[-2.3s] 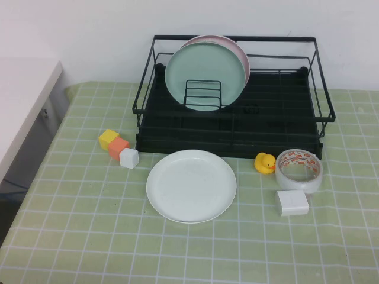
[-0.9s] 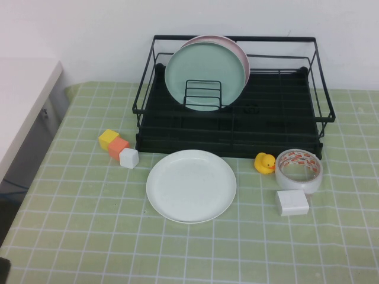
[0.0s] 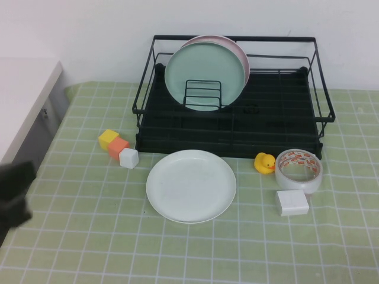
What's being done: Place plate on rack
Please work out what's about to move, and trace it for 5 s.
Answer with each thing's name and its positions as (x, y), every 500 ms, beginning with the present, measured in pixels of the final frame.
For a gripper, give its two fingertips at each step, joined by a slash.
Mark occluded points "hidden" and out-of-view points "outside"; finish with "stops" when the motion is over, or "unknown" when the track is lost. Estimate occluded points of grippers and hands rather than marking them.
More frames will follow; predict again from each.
white plate: (191, 186) (191, 186) (191, 186) (191, 186) (196, 192) (202, 181) (209, 165) (215, 150) (217, 149) (217, 153) (217, 141)
robot's left gripper: (27, 169)/(27, 169) (114, 158)/(114, 158) (134, 179)/(152, 182) (144, 187)/(163, 191) (153, 191)/(158, 192) (168, 194)/(168, 194) (169, 179)/(169, 179) (162, 142)/(162, 142) (164, 139)/(164, 139) (164, 139)/(164, 139) (149, 132)/(166, 135)
robot's right gripper: outside outside outside outside outside outside outside (350, 158)/(367, 149) (282, 115)/(291, 105) (253, 135)/(259, 130) (252, 122)/(254, 120)

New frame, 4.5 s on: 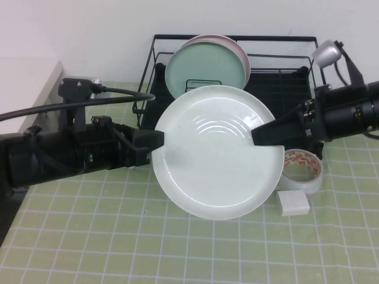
white plate: (217, 153) (217, 141) (217, 68) (212, 40) (210, 47) (207, 58) (208, 81) (201, 84) stops
robot's left gripper: (164, 139)/(164, 139) (149, 132)/(166, 135) (89, 133)/(96, 131) (106, 186)/(107, 186) (105, 193)/(105, 193) (104, 192)/(104, 192) (104, 192)/(104, 192) (84, 198)/(84, 198) (55, 256)/(55, 256) (37, 241)/(37, 241) (81, 275)/(81, 275)
robot's right gripper: (253, 135)/(259, 130) (252, 122)/(254, 120) (250, 37)/(251, 32) (240, 20)/(243, 15) (239, 33)/(241, 29) (234, 41)/(237, 37) (232, 51)/(238, 41) (235, 32)/(247, 18) outside outside outside

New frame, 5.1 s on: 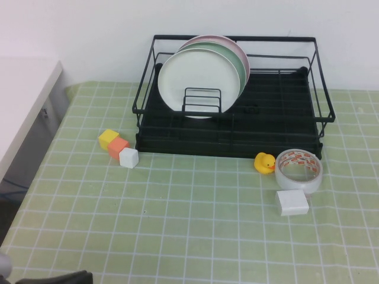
robot's left gripper: (84, 281)/(84, 282) outside outside outside outside outside (64, 274)/(64, 274) outside outside stops

